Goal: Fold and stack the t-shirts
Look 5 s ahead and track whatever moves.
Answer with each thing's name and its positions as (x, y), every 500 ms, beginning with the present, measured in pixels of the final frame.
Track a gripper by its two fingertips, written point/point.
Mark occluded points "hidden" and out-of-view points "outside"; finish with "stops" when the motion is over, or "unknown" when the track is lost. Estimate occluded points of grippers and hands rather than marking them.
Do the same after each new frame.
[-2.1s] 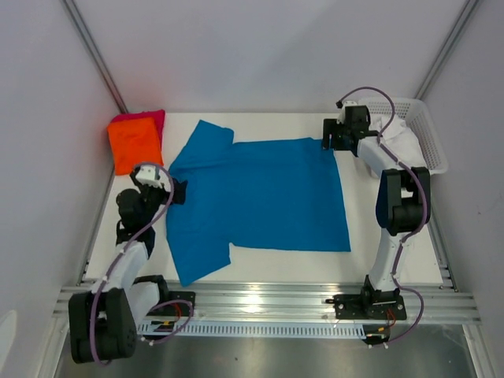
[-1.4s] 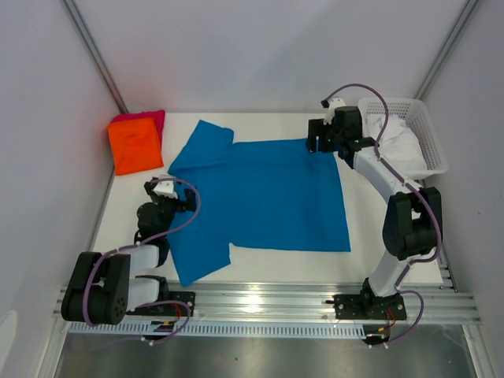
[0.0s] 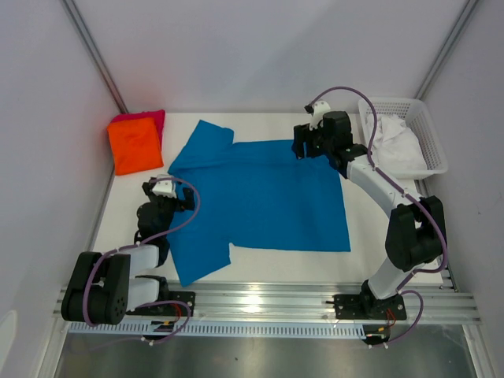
robot's left gripper: (166, 182)/(192, 185) (166, 182)/(192, 185) (166, 182)/(192, 185) (166, 182)/(192, 185) (188, 143)/(209, 159) (187, 170)/(198, 173) (179, 146)/(192, 160) (187, 163)/(199, 173) (186, 163)/(200, 173) (190, 166)/(203, 176) (164, 157)/(188, 163)
robot's right gripper: (292, 148)/(310, 142) (290, 141)/(310, 138) (287, 143)/(306, 138) (285, 148)/(303, 142) (284, 149)/(303, 142) (285, 148)/(304, 141) (276, 149)/(293, 140) (281, 157)/(299, 150) (283, 159)/(300, 151) (291, 159)/(301, 155) (294, 158)/(310, 152)

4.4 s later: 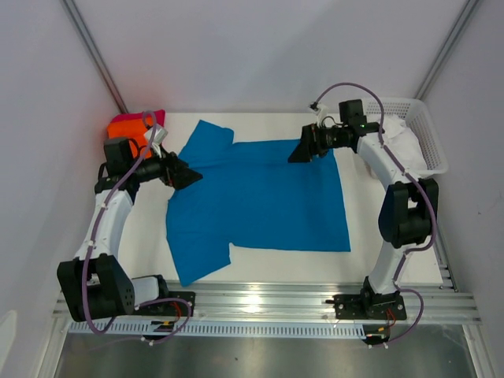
robot's left gripper: (189, 165)/(202, 175) (172, 159)/(193, 166) (175, 166)/(195, 170) (184, 160)/(200, 163) (170, 147)/(191, 155) (155, 137)/(181, 152) (174, 138)/(194, 147) (181, 136)/(201, 141) (183, 136)/(205, 141) (198, 153)/(217, 159) (202, 162)/(221, 168)
robot's right gripper: (289, 160)/(299, 155) (294, 160)/(308, 154) (309, 146)/(332, 140) (334, 151)/(354, 152) (322, 151)/(339, 150) (314, 153)/(333, 148) (309, 147)/(330, 141) (311, 140)/(333, 135) (306, 137)/(328, 131) (302, 150)/(315, 145) (308, 153)/(308, 153)

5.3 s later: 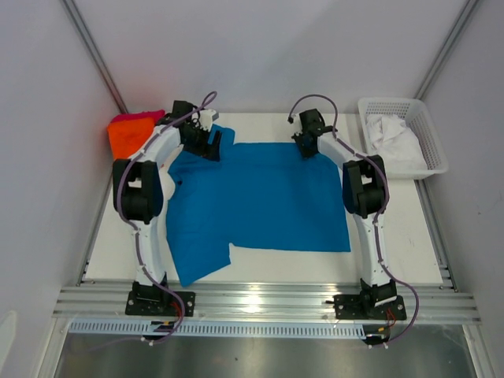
robot's left gripper: (203, 154)/(220, 160) (202, 152)/(220, 159) (181, 170)/(203, 180) (174, 190)/(198, 196) (171, 179)/(196, 186) stops
robot's right gripper: (307, 155)/(307, 155) (299, 150)/(305, 146) (293, 155)/(307, 146) (291, 156)/(306, 148) (285, 159)/(300, 151) stops

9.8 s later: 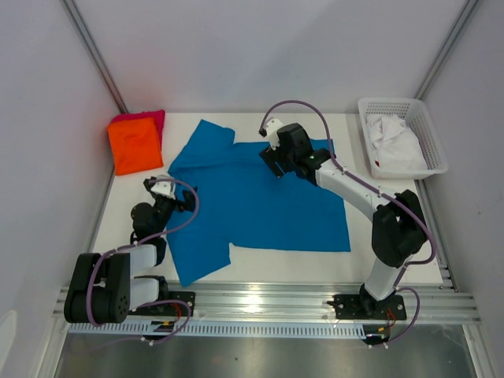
robot's left gripper: (171, 178)/(196, 186) (172, 178)/(197, 186) (174, 170)/(199, 180) (141, 120)/(175, 135) (166, 165)/(192, 176) (170, 164)/(194, 176) (182, 169)/(205, 179) (175, 149)/(199, 152) (176, 127)/(198, 128) (186, 138)/(205, 136) (187, 140)/(205, 138)
robot's right gripper: (276, 166)/(293, 152) (276, 166)/(293, 152) (275, 168)/(292, 153) (273, 169)/(289, 155) (271, 170)/(288, 155) (272, 169)/(289, 153) (328, 145)/(348, 140) (322, 150)/(340, 148) (308, 142)/(325, 140) (312, 145)/(328, 144) (322, 147)/(323, 147)

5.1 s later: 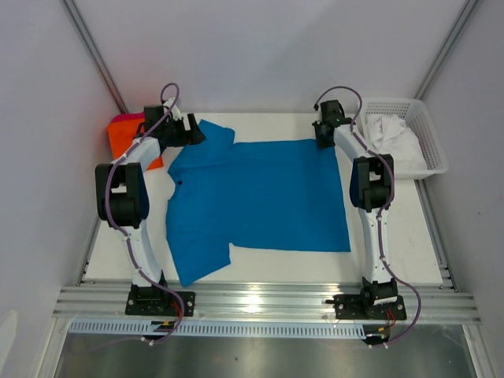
robot's left gripper: (186, 140)/(205, 138) (186, 141)/(205, 139) (186, 142)/(204, 140) (185, 140)/(203, 139) (176, 137)/(192, 129) (170, 139)/(188, 137) (186, 164)/(200, 157) (194, 157)/(196, 156) (188, 148)/(188, 148) (182, 140)/(182, 140) (180, 155)/(180, 155)
robot's right gripper: (321, 147)/(324, 147) (324, 147)/(344, 143) (319, 152)/(335, 150) (324, 152)/(324, 152) (321, 153)/(321, 153) (320, 154)/(320, 154) (317, 155)/(318, 155) (317, 156)/(317, 156) (318, 155)/(318, 155) (326, 135)/(326, 135) (335, 147)/(335, 147)

